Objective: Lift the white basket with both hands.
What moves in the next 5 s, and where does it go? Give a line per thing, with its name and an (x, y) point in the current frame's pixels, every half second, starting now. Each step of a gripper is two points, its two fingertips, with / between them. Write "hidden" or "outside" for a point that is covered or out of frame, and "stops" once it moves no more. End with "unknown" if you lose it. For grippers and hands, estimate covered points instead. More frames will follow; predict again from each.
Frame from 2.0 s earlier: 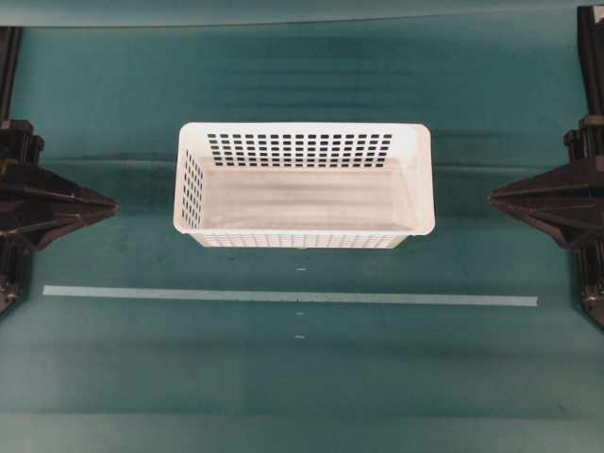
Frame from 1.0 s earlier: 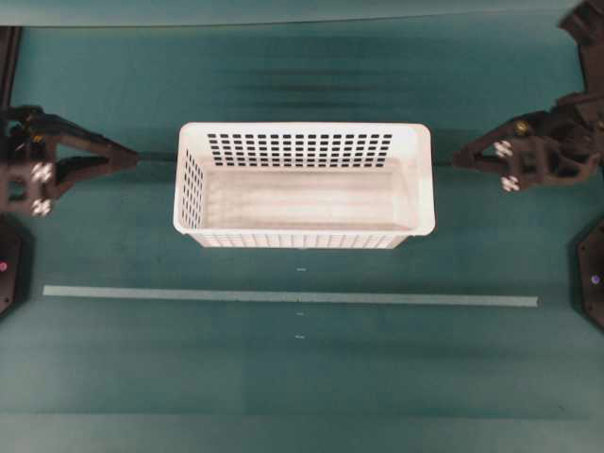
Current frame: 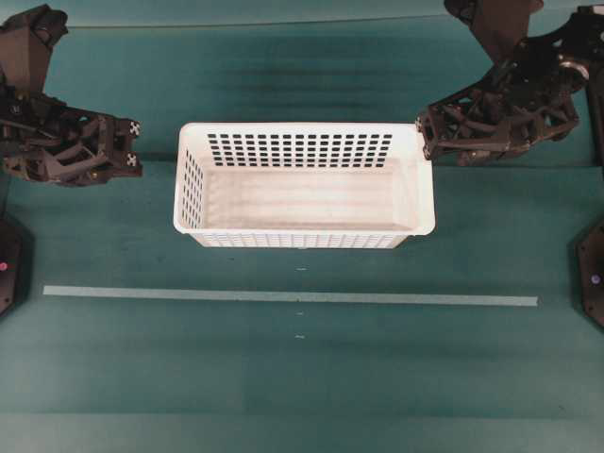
white perforated basket: (304, 185) (304, 185) (304, 185) (304, 185) (304, 185) (303, 185) (299, 185) (301, 186) (303, 185) (303, 188) (301, 217)
robot's left gripper: (148, 164)/(150, 164) (136, 165)/(187, 160) (158, 170)/(213, 167) (178, 181)/(234, 180) (184, 185)/(239, 184) (189, 188)/(230, 188) (208, 188)/(210, 188) (210, 187)/(213, 187) (208, 185)/(211, 185) (209, 187)/(211, 187) (206, 220)/(209, 220)
robot's right gripper: (455, 155)/(459, 154) (411, 158)/(468, 154) (394, 164)/(453, 165) (382, 182)/(440, 181) (375, 182)/(431, 184) (382, 186)/(418, 188) (391, 186)/(400, 186) (394, 188)/(404, 188) (399, 186)/(409, 187) (398, 189)/(408, 189) (396, 219)/(406, 219)

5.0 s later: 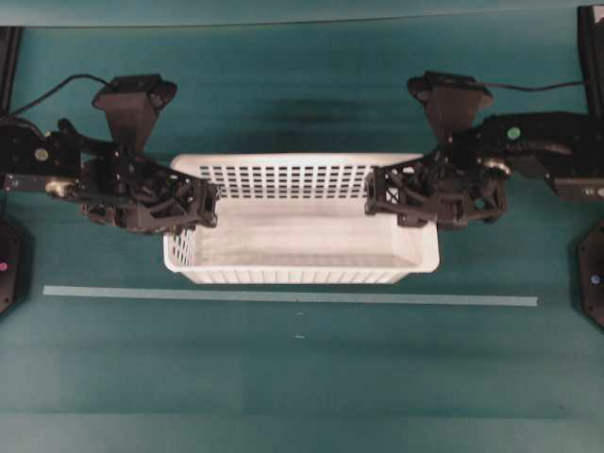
white perforated basket: (301, 218) (302, 248) (305, 270) (304, 274) stops
robot's left gripper: (206, 221)/(209, 221) (206, 251)/(208, 251) (208, 276)/(210, 276) (207, 281)/(210, 281) (207, 283)/(209, 283) (206, 283)/(208, 284) (200, 283)/(227, 289) (191, 281)/(241, 292) (175, 273)/(224, 284) (156, 253)/(194, 265) (111, 209)/(113, 239)
robot's right gripper: (396, 219)/(406, 219) (399, 254)/(409, 255) (402, 274)/(412, 274) (398, 278)/(408, 278) (398, 279)/(408, 279) (398, 282)/(408, 282) (394, 282)/(410, 282) (370, 286)/(429, 284) (391, 272)/(453, 272) (382, 232)/(435, 224) (414, 232)/(434, 193)

